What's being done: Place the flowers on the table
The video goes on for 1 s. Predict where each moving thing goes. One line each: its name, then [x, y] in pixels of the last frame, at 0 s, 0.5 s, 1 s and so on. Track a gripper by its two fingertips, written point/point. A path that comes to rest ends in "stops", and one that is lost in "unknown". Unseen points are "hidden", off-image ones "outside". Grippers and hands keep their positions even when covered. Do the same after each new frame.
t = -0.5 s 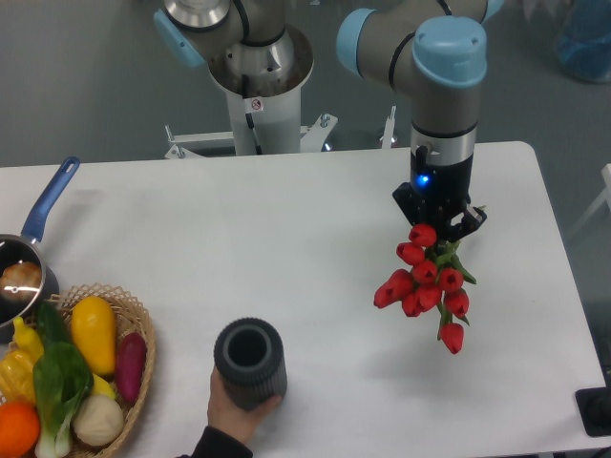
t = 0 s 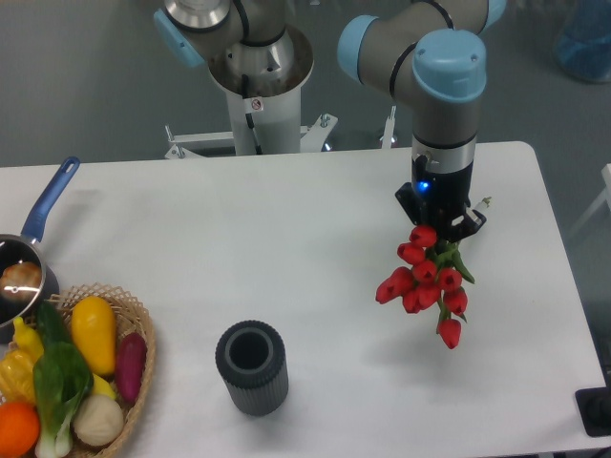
bouquet of red tulips: [432, 276] [406, 273] [387, 300]
black robot gripper: [434, 240]/[448, 247] [411, 242]/[424, 250] [384, 240]/[421, 265]

